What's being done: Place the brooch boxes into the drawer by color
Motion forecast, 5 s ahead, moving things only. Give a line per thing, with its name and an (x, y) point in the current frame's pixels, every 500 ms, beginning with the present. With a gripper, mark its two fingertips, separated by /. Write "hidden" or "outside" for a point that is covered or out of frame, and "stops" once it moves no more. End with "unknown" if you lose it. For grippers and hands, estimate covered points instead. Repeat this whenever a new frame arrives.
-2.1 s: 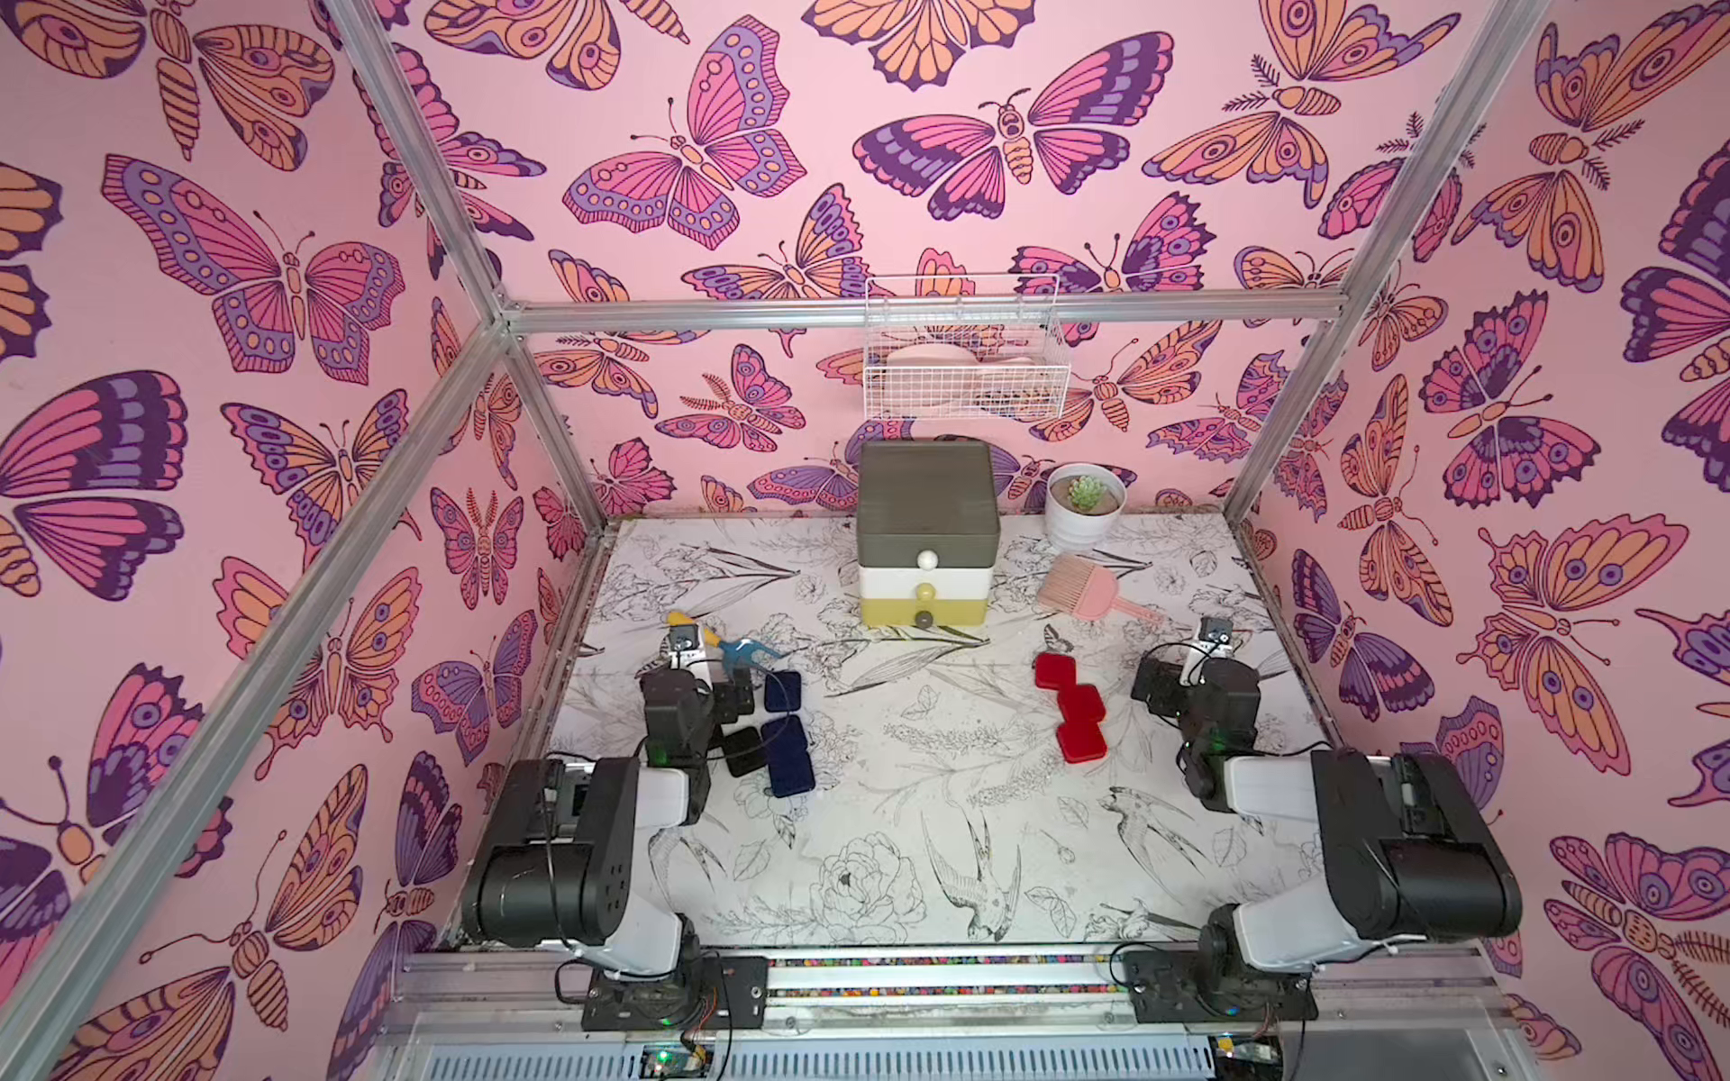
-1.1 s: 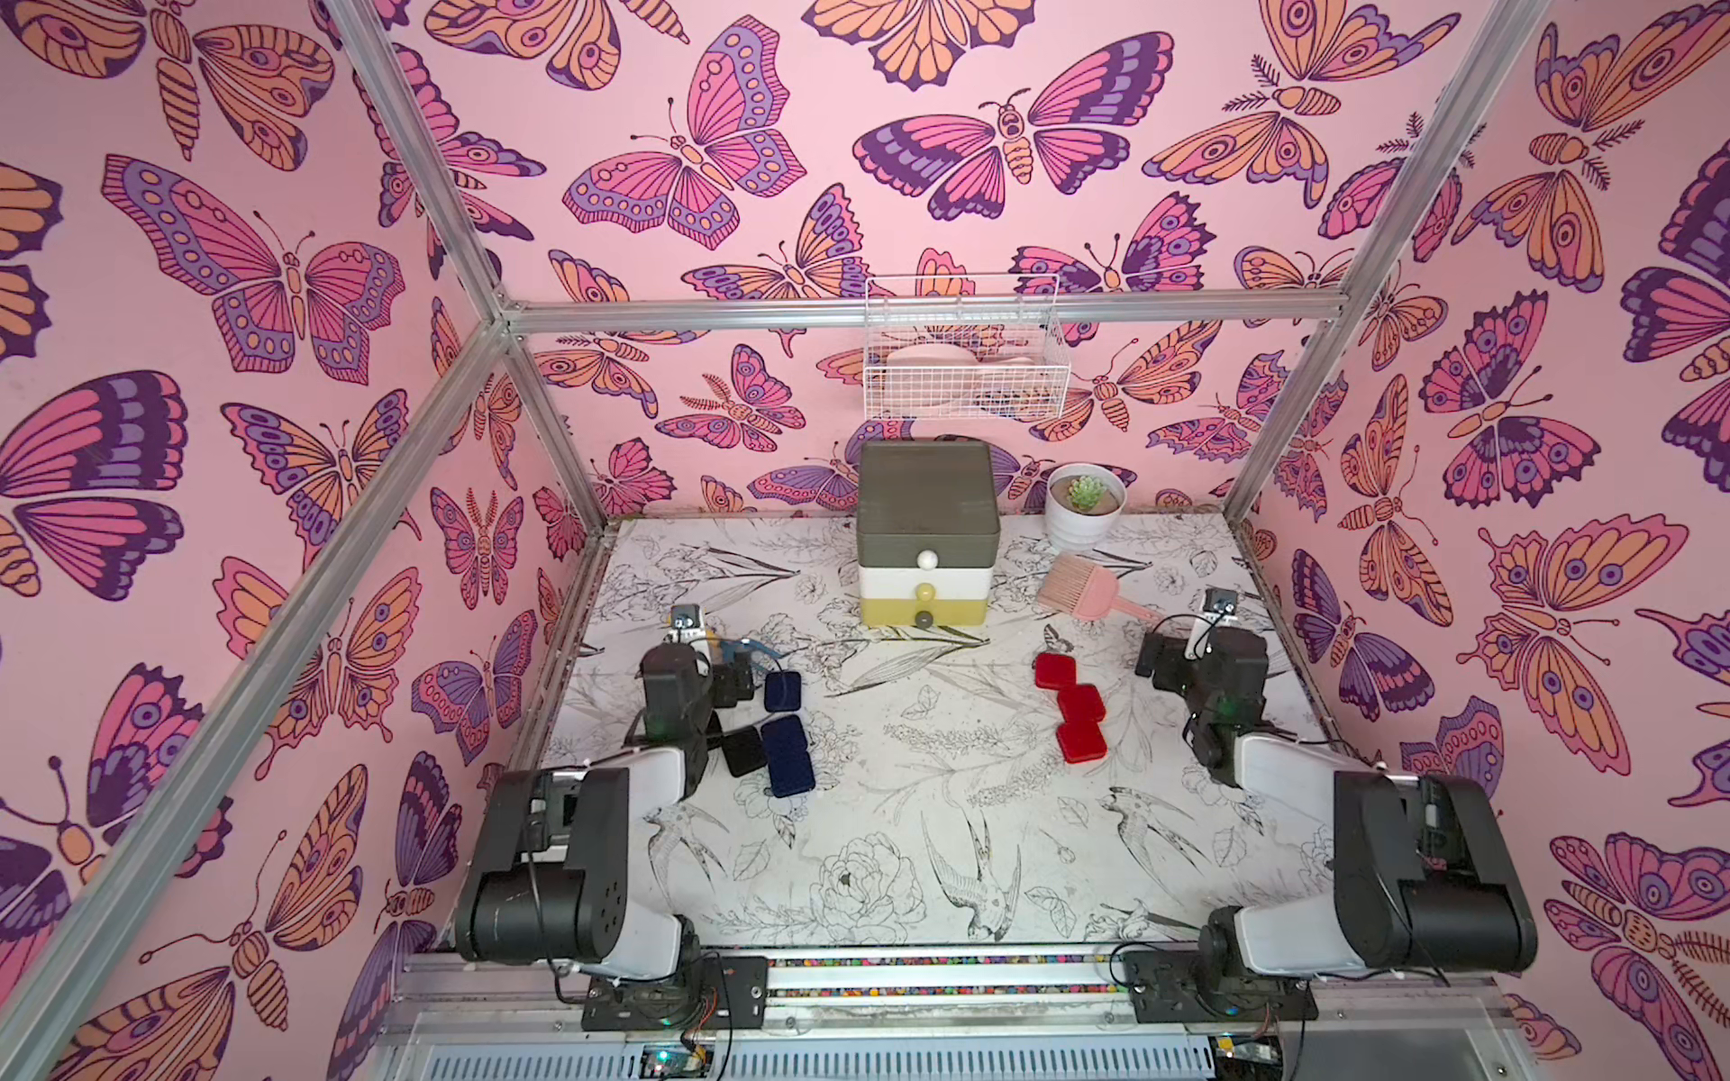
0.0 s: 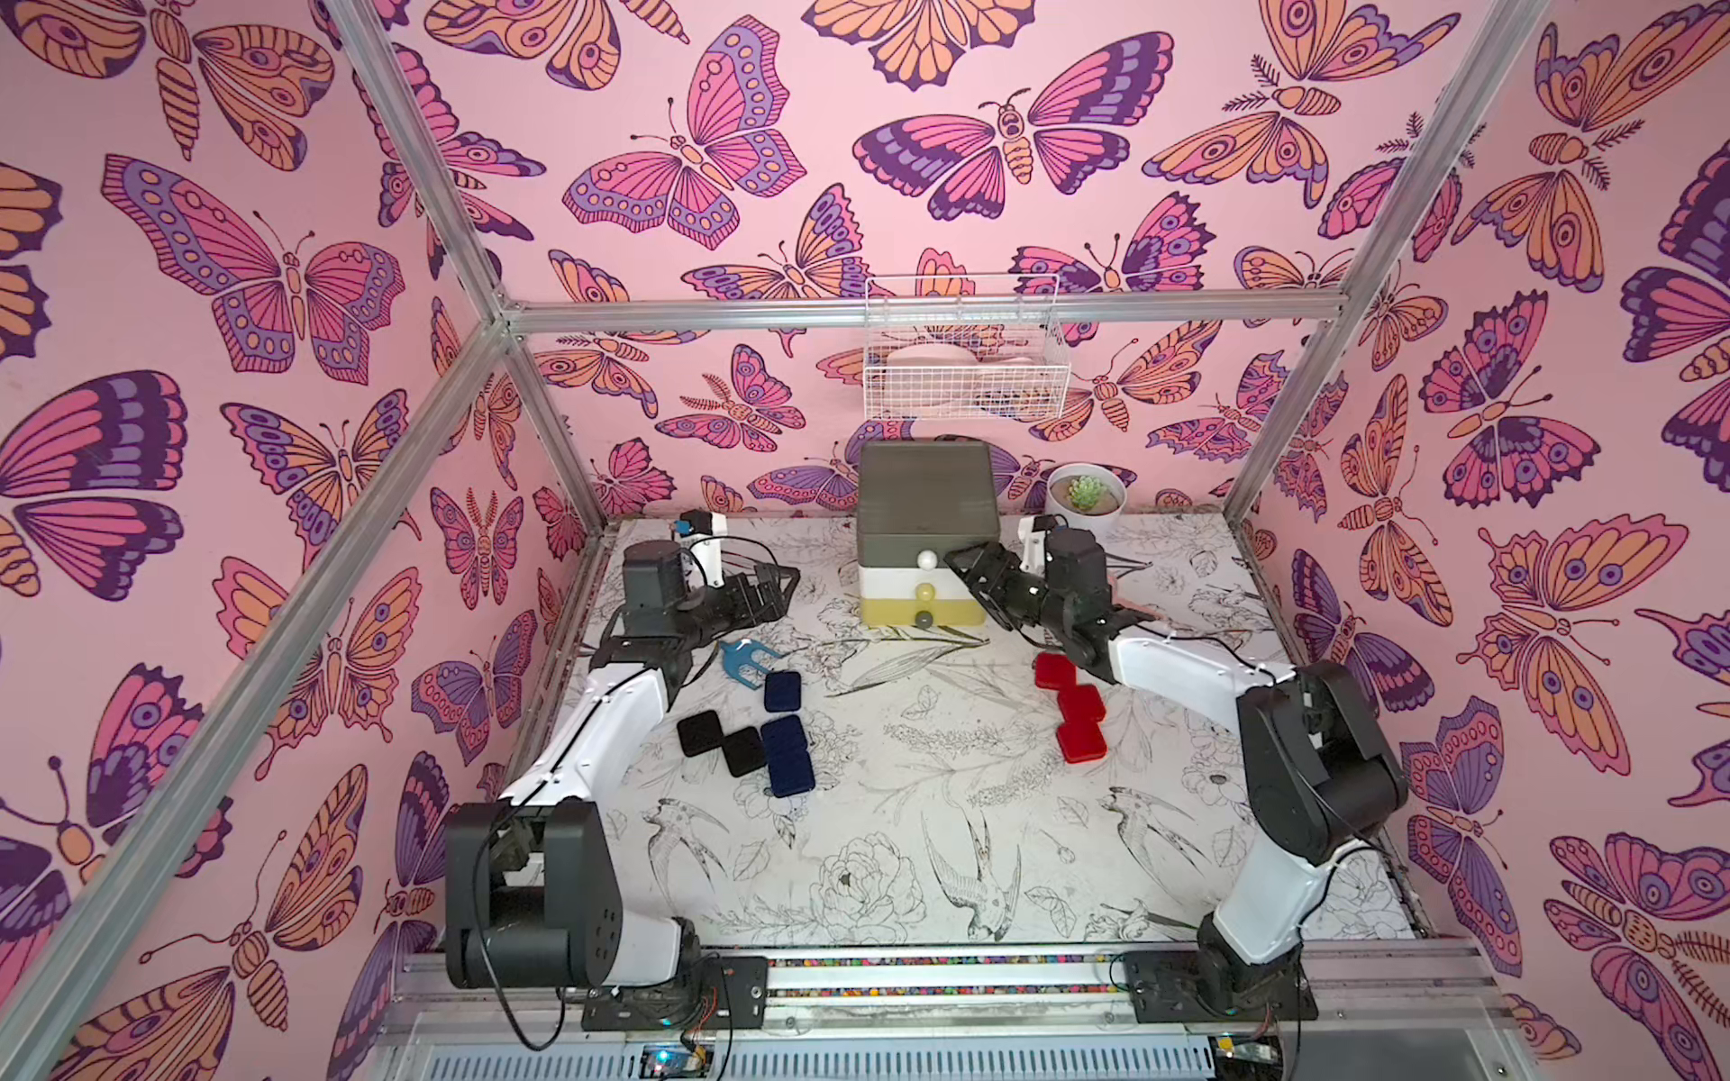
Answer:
olive drawer with white knob: (927, 524) (927, 524) (927, 524) (928, 530) (930, 557) stops
robot's left gripper: (746, 584)/(797, 574) (749, 585)/(799, 574) (751, 585)/(801, 575) (752, 586)/(801, 575) (754, 590)/(802, 578) (765, 596)/(812, 584) (776, 597)/(823, 586) (817, 597)/(857, 580) (905, 642)/(937, 612) (921, 621)/(946, 595) (924, 617)/(948, 596)
robot's right gripper: (945, 558)/(969, 588) (919, 543)/(934, 567) (915, 550)/(929, 570) (918, 556)/(928, 567) (927, 596)/(937, 606) (931, 605)/(941, 616) (926, 605)/(949, 627) (965, 580)/(1000, 607) (1042, 555)/(1076, 585) (1057, 550)/(1091, 579) (1060, 554)/(1094, 584)

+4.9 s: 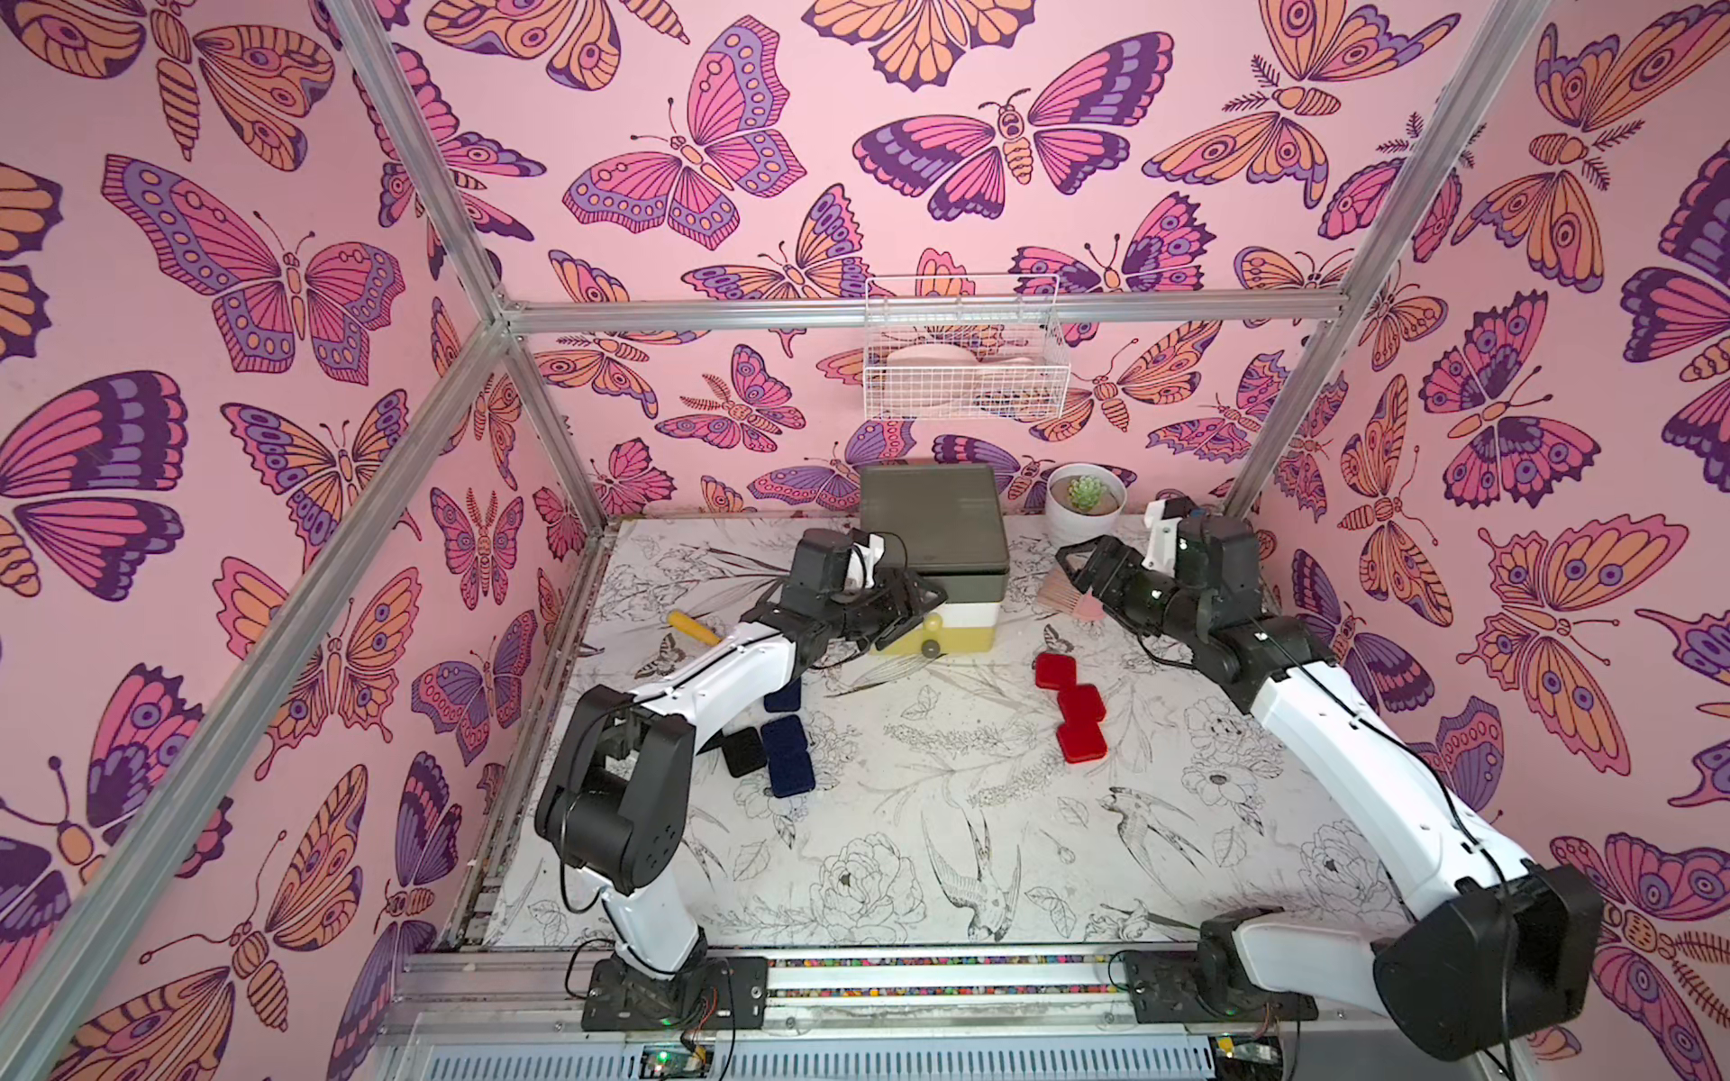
olive drawer with white knob: (933, 559) (933, 559) (933, 559) (933, 559) (935, 572) (940, 602) (941, 622) stops
robot's left gripper: (922, 618)/(947, 596) (921, 611)/(946, 592) (919, 607)/(943, 588) (925, 605)/(944, 589) (929, 606)/(942, 596) (936, 654)/(950, 643) (925, 690)/(958, 666) (923, 683)/(975, 650) (922, 600)/(978, 575) (796, 544)/(847, 509) (755, 576)/(807, 543)
robot's right gripper: (1059, 553)/(1094, 583) (1069, 561)/(1103, 591) (1068, 564)/(1102, 594) (1067, 567)/(1100, 598) (1066, 578)/(1099, 609) (1067, 574)/(1097, 605) (1065, 576)/(1094, 608) (1069, 593)/(1107, 626) (1065, 646)/(1120, 671) (1038, 648)/(1091, 661) (1033, 661)/(1084, 670)

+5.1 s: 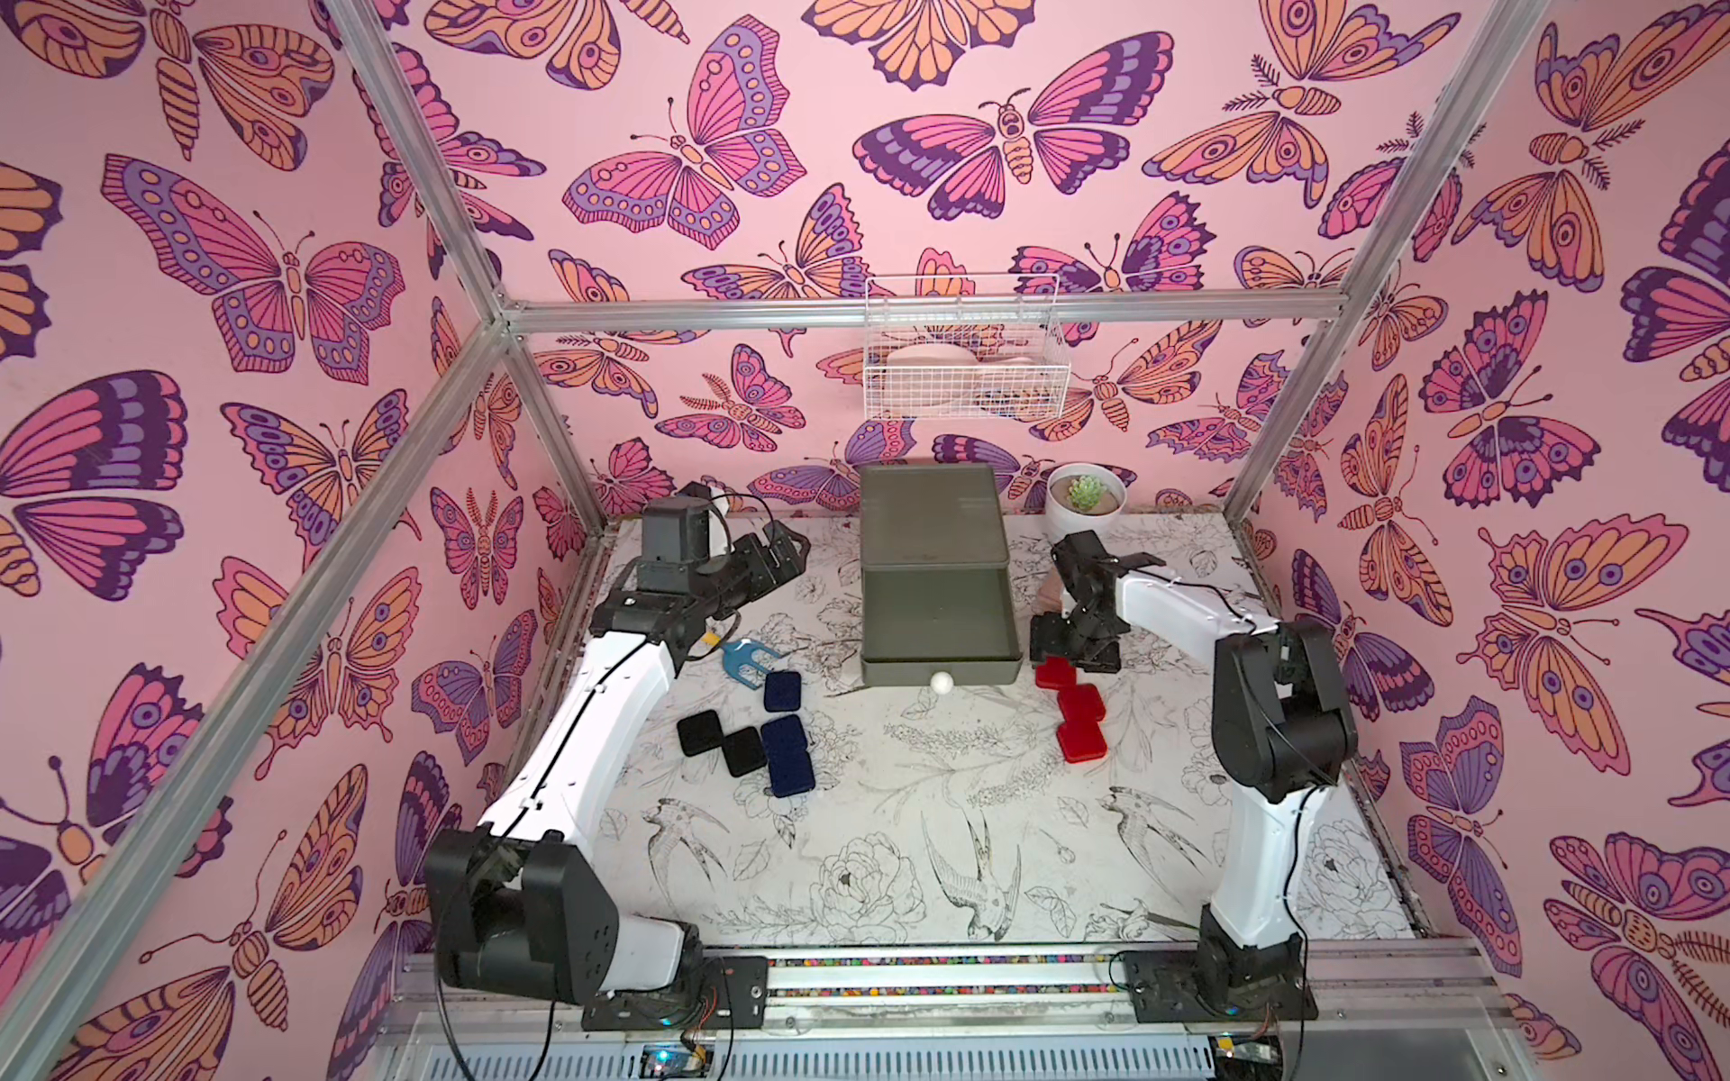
red brooch box: (1054, 670) (1055, 669) (1065, 649) (1064, 558) (942, 576) (897, 611) stops
robot's right gripper: (1032, 661)/(1083, 670) (1032, 665)/(1072, 671) (1047, 648)/(1085, 653) (1042, 543)/(1086, 542) (916, 572)/(955, 560) (881, 616)/(916, 601) (873, 620)/(911, 612) (868, 613)/(914, 610) (881, 613)/(928, 609) (939, 600)/(941, 600) (935, 617)/(937, 617)

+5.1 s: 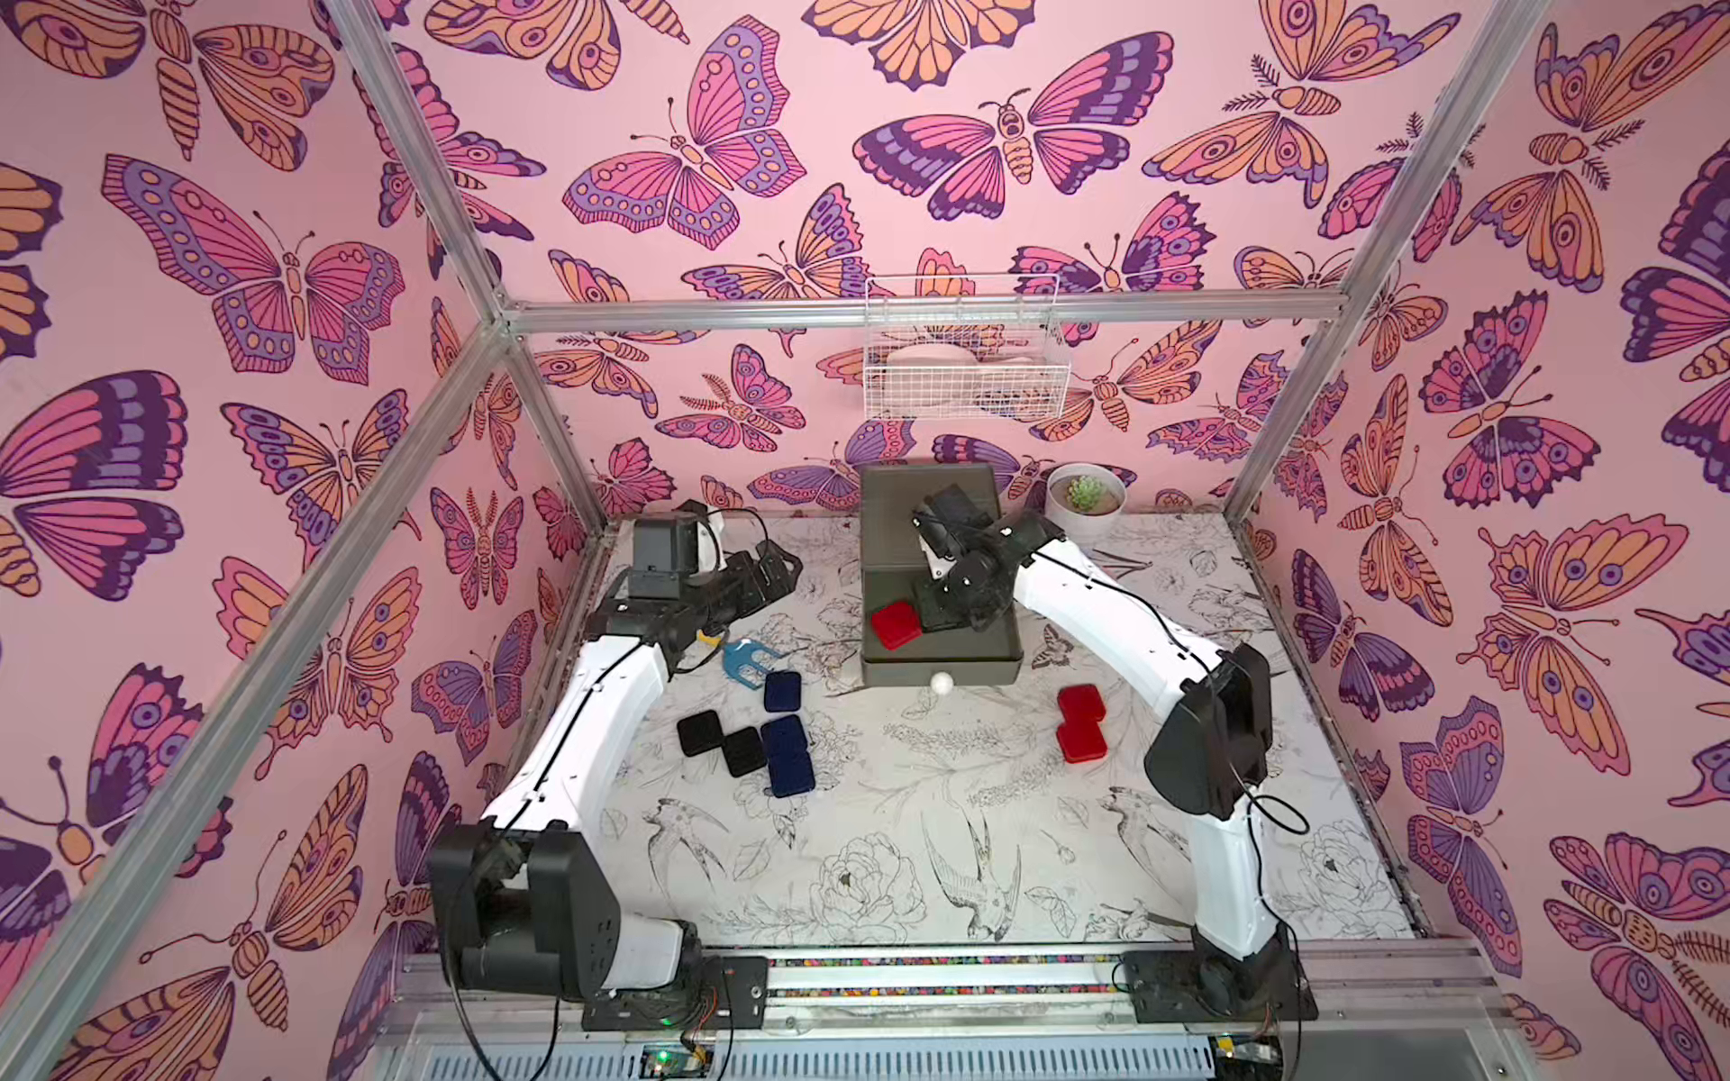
red brooch box: (1081, 703) (1081, 703) (1081, 703) (1081, 703) (1081, 703) (1081, 703) (1081, 703) (1081, 703) hidden (957, 597) (947, 600)
robot's right gripper: (932, 619)/(934, 619) (918, 620)/(920, 620) (915, 623)/(929, 621) (1043, 562)/(1098, 566) (1077, 675)/(1134, 685) (1056, 708)/(1112, 711) (1058, 712)/(1107, 713) (1060, 702)/(1101, 703) (1076, 591)/(1121, 593) (969, 586)/(1011, 575) (928, 607)/(969, 600)

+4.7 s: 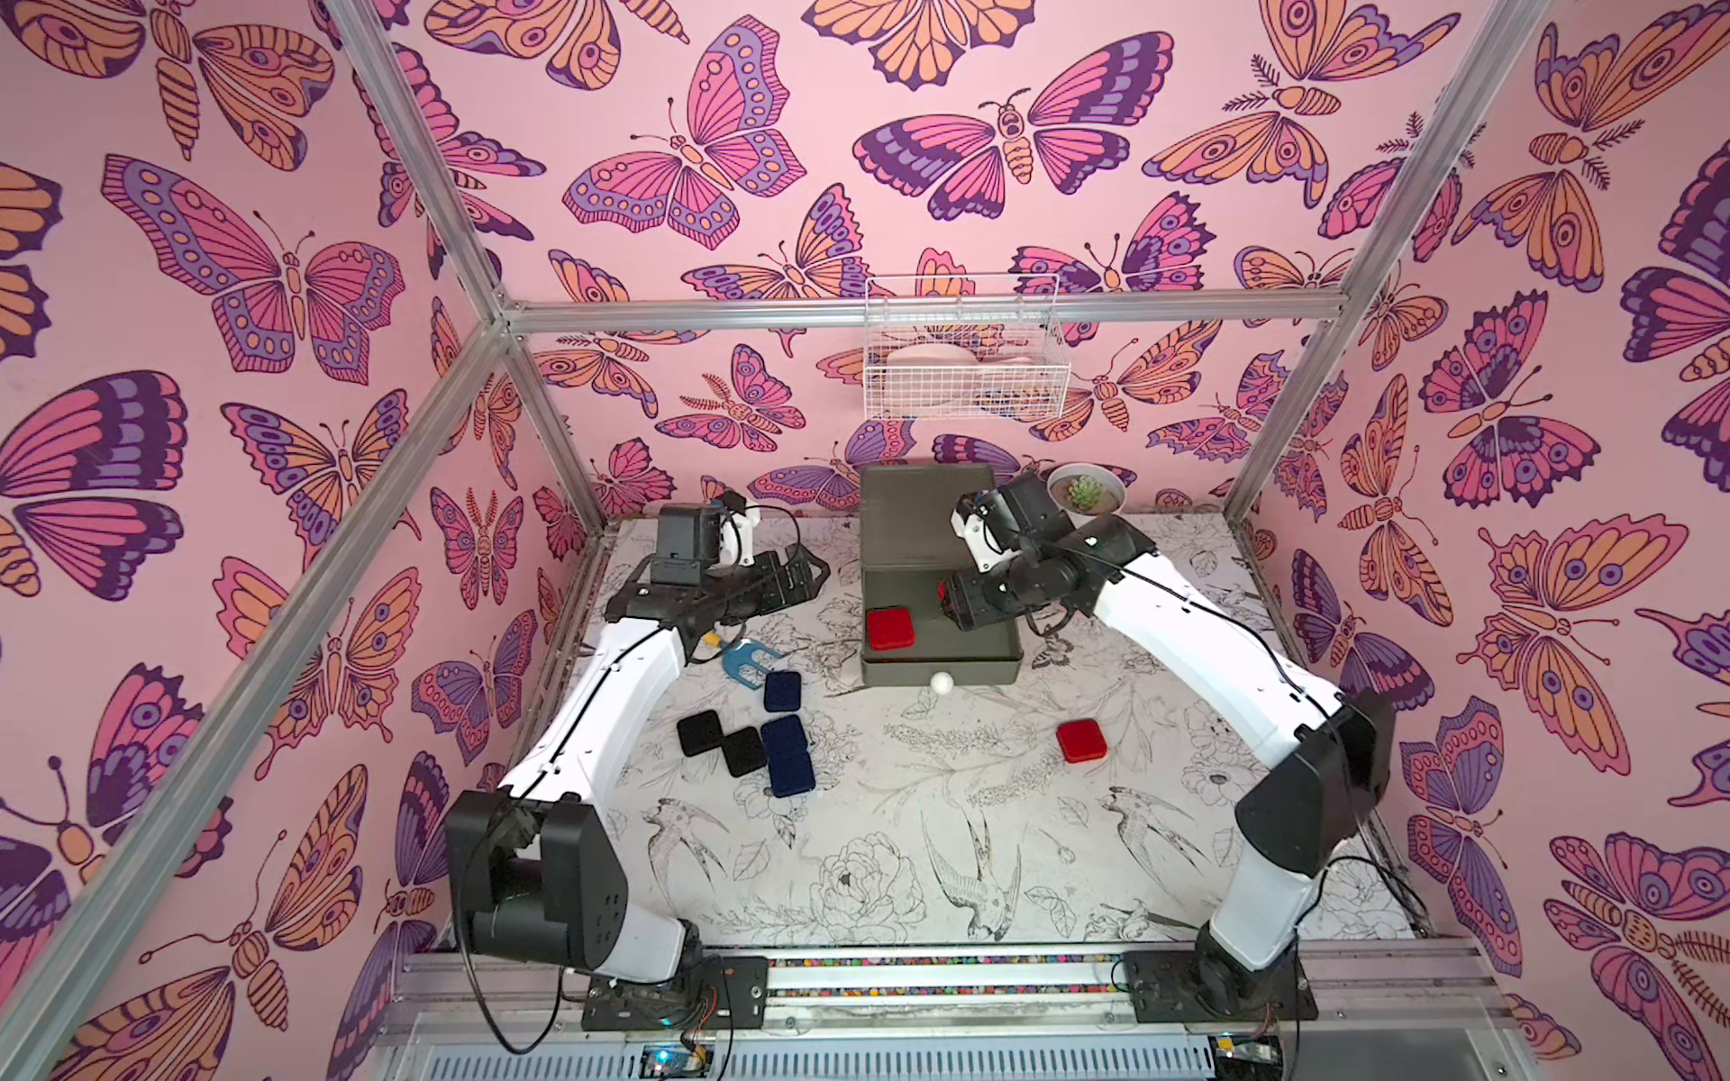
robot's right gripper: (944, 609)/(985, 598) (924, 613)/(965, 607) (917, 624)/(961, 620) (911, 619)/(964, 614) (990, 555)/(1053, 556) (1079, 699)/(1145, 712) (1052, 733)/(1116, 742) (1048, 733)/(1103, 740) (1059, 733)/(1101, 738) (1051, 578)/(1096, 583) (964, 595)/(1005, 594)

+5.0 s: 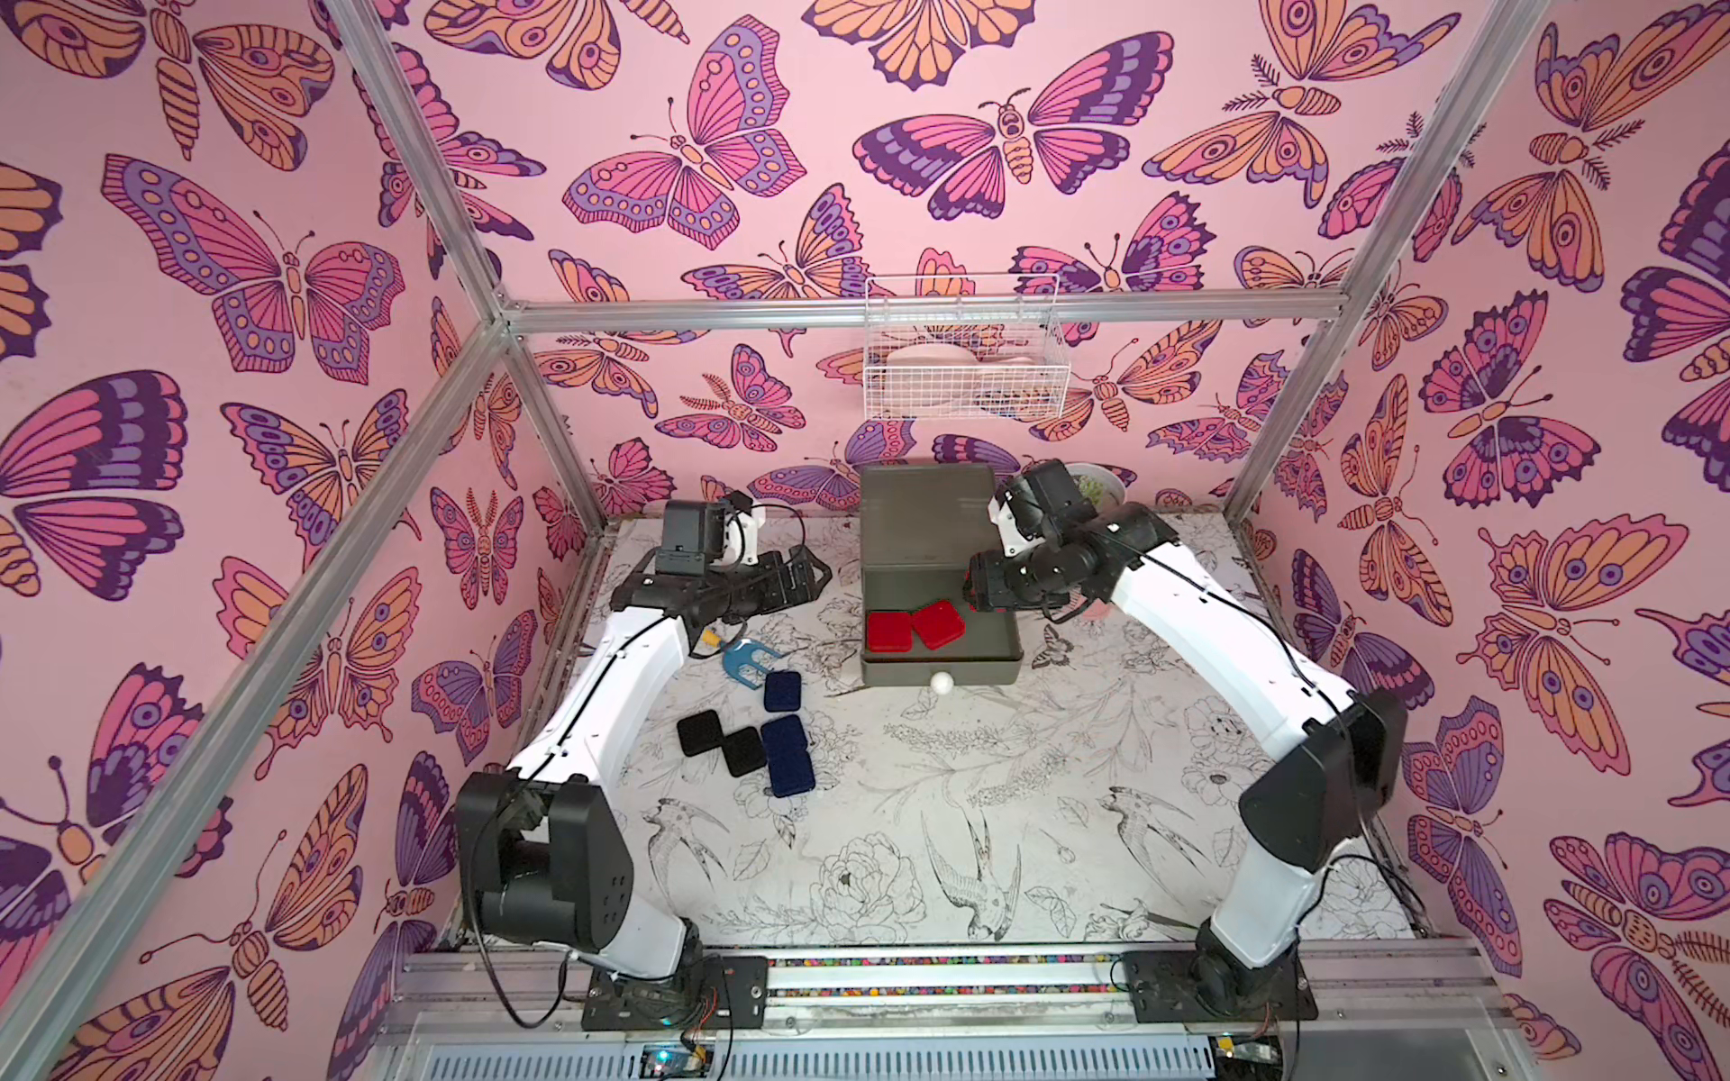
robot's right gripper: (966, 594)/(1007, 594) (957, 590)/(998, 589) (946, 597)/(996, 592) (951, 593)/(978, 588) (974, 613)/(977, 613) (962, 610)/(965, 610) (968, 607)/(971, 606) (946, 596)/(963, 594) (926, 692)/(962, 682) (924, 693)/(959, 688) (925, 667)/(948, 664)

